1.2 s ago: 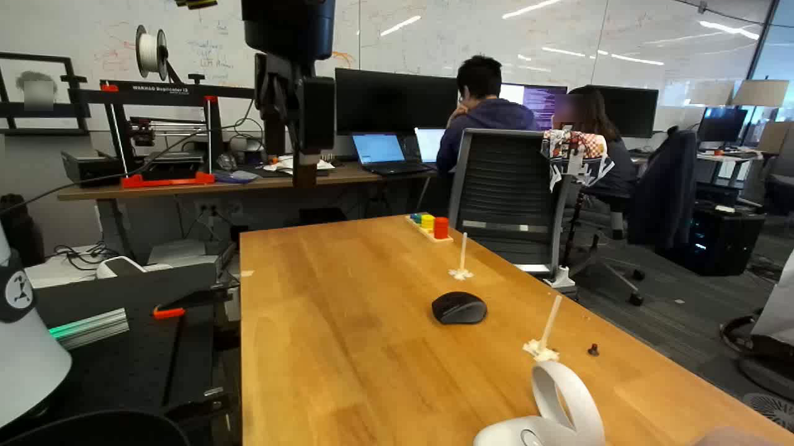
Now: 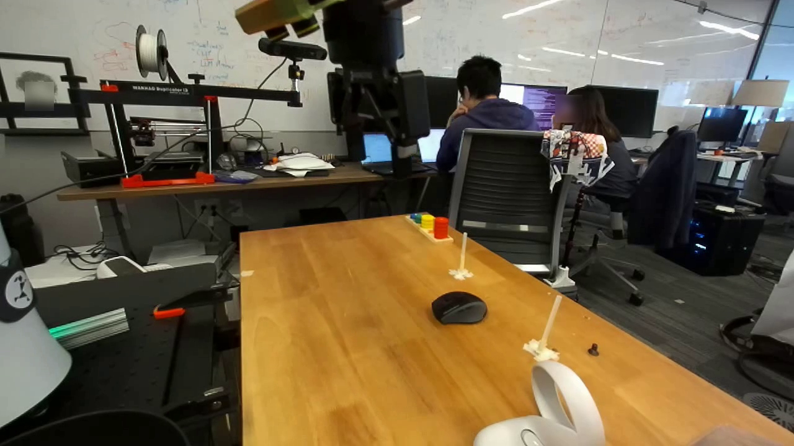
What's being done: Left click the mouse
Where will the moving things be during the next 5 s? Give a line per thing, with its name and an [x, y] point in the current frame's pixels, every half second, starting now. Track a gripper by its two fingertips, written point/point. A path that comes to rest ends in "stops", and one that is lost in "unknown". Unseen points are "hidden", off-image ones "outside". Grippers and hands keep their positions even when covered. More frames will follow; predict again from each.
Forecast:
gripper: [402, 179]/[359, 164] [464, 221]/[431, 211] [452, 249]/[449, 248] [445, 268]/[443, 267] [441, 288]/[439, 287] [435, 300]/[433, 299] [438, 311]/[436, 310] [442, 314]/[440, 313] [432, 310]/[429, 309] [405, 268]/[402, 267] [390, 211]/[386, 209]

